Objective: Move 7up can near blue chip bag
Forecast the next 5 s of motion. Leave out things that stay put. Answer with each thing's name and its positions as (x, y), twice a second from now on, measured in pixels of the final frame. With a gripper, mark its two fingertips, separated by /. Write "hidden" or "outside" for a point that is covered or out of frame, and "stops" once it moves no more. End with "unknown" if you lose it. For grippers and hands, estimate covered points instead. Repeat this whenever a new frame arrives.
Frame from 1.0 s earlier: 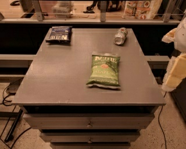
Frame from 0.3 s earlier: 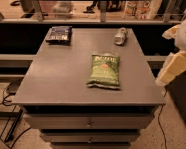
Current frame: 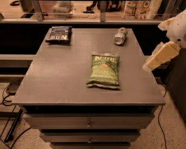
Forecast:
robot gripper with yellow fingers: (145, 68)/(159, 26) (141, 62)/(156, 23) (137, 58)/(154, 22) (131, 53)/(150, 23) (124, 47)/(146, 24) (120, 45)/(142, 25) (118, 44)/(139, 27) (116, 44)/(137, 29) (112, 43)/(133, 30) (110, 41)/(130, 31) (109, 40)/(128, 31)

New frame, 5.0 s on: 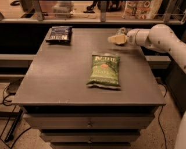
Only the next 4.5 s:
7up can: (121, 36) (120, 36) (118, 34) (111, 30) (105, 26) (99, 25) (90, 24) (84, 26) (81, 30) (79, 34)
robot gripper with yellow fingers: (109, 40)/(128, 31) (110, 40)/(126, 32) (111, 38)/(122, 33) (107, 35)/(117, 28) (102, 31)/(111, 24) (98, 30)/(106, 23) (90, 30)/(97, 23) (84, 31)/(92, 25) (80, 35)/(88, 29) (78, 38)/(88, 31)

